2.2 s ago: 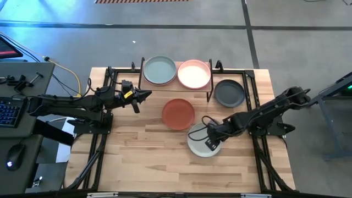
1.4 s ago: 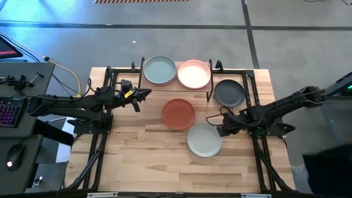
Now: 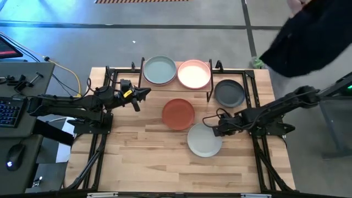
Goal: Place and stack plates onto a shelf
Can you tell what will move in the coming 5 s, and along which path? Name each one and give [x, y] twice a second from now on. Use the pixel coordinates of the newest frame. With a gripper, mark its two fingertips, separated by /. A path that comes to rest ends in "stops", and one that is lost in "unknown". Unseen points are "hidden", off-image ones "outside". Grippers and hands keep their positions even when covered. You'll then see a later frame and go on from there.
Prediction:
light grey plate: [205, 140] [205, 140] [205, 140] [205, 142] [206, 144] [204, 147] [199, 131] [198, 128] [197, 124] [196, 120] [197, 121]
robot's left gripper: [151, 89]/[151, 89] [151, 89]/[151, 89] [151, 89]/[151, 89] [151, 89]/[151, 89] [152, 90]/[152, 90] [151, 89]/[152, 90] [159, 91]/[160, 98] [168, 103]/[167, 112] [181, 111]/[179, 118] [186, 116]/[183, 122] [186, 118]/[184, 120]
robot's right gripper: [218, 134]/[221, 134] [216, 135]/[220, 135] [217, 135]/[221, 135] [219, 135]/[219, 135] [220, 137]/[220, 137] [218, 141]/[218, 141] [213, 123]/[213, 123] [212, 113]/[212, 113] [212, 112]/[212, 112] [212, 114]/[212, 114] [212, 115]/[212, 115]

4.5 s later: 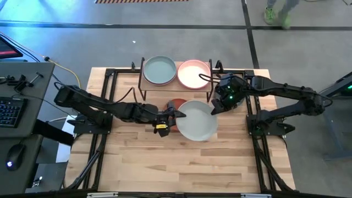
light grey plate: [196, 120] [197, 121] [196, 117] [193, 108] [183, 90] [169, 71] [163, 71] stops
robot's left gripper: [186, 116]/[183, 122] [186, 118]/[184, 120] [185, 118]/[184, 119] [183, 110]/[182, 111] [173, 96]/[173, 97] [159, 75]/[159, 77] [156, 78]/[156, 79] [155, 79]/[155, 80] [155, 78]/[155, 81] [156, 74]/[156, 80] [154, 76]/[154, 83]
robot's right gripper: [212, 114]/[212, 114] [212, 115]/[212, 115] [211, 114]/[212, 114] [221, 102]/[224, 102] [231, 99]/[234, 99] [230, 98]/[234, 98] [230, 98]/[233, 98] [228, 98]/[231, 98] stops

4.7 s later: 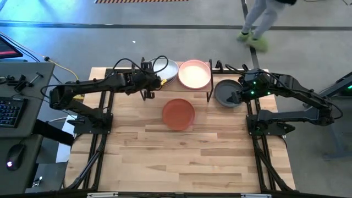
robot's left gripper: [156, 73]/[157, 80] [153, 74]/[154, 82] [151, 76]/[152, 84] [160, 72]/[162, 79] [146, 72]/[146, 78] [151, 82]/[152, 86] [165, 90]/[165, 90] [167, 85]/[167, 85] [165, 83]/[165, 83] [164, 79]/[164, 79] [148, 74]/[148, 74]
robot's right gripper: [227, 100]/[231, 100] [227, 100]/[231, 100] [227, 100]/[231, 100] [227, 99]/[231, 98] [222, 91]/[225, 88] [218, 84]/[221, 81] [213, 86]/[216, 83] [216, 86]/[219, 83] [216, 87]/[219, 83] [216, 87]/[219, 84] [218, 89]/[220, 85]

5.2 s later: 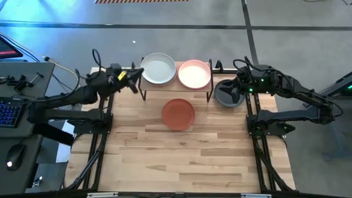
robot's left gripper: [144, 69]/[144, 69] [143, 59]/[143, 59] [148, 61]/[148, 61] [148, 63]/[148, 63] [145, 55]/[145, 55] [148, 57]/[148, 57] [163, 72]/[163, 72] [163, 74]/[163, 74] [161, 72]/[161, 72] [160, 72]/[160, 72] [162, 78]/[162, 78]
robot's right gripper: [220, 88]/[222, 84] [220, 88]/[222, 84] [220, 87]/[222, 84] [220, 87]/[222, 84] [219, 87]/[222, 84] [219, 86]/[222, 83] [219, 86]/[222, 82] [215, 88]/[218, 85] [214, 91]/[216, 87] stops

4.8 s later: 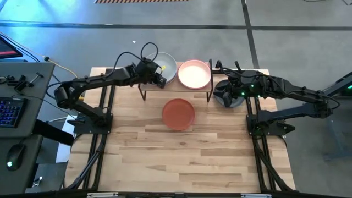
robot's left gripper: [161, 76]/[161, 76] [163, 77]/[163, 77] [163, 80]/[163, 80] [164, 80]/[164, 80] [161, 69]/[161, 69] [148, 84]/[148, 84] [143, 85]/[143, 85] [143, 85]/[143, 85] [166, 110]/[166, 110] [179, 116]/[179, 116] [179, 121]/[179, 121]

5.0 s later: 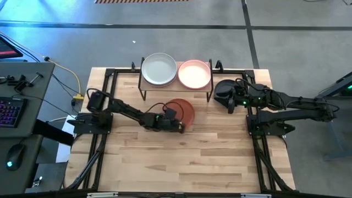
terracotta red plate: [178, 114] [185, 118] [192, 123] [199, 131] [199, 131] [199, 131] [198, 132] [196, 141] [195, 135] [202, 107] [199, 84]
robot's left gripper: [179, 121]/[179, 121] [184, 129]/[184, 129] [193, 133]/[193, 133] [198, 124]/[198, 124] [180, 104]/[180, 104] [166, 96]/[166, 96] [153, 81]/[153, 81] [152, 82]/[152, 82] [152, 82]/[152, 82] [152, 82]/[152, 82] [150, 78]/[150, 78]
robot's right gripper: [214, 97]/[216, 94] [214, 98]/[216, 95] [214, 103]/[215, 100] [222, 117]/[225, 114] [216, 127]/[220, 126] [212, 129]/[216, 128] [211, 129]/[213, 129] [210, 133]/[210, 133] [205, 128]/[205, 128] [219, 102]/[219, 102] [213, 84]/[213, 84]

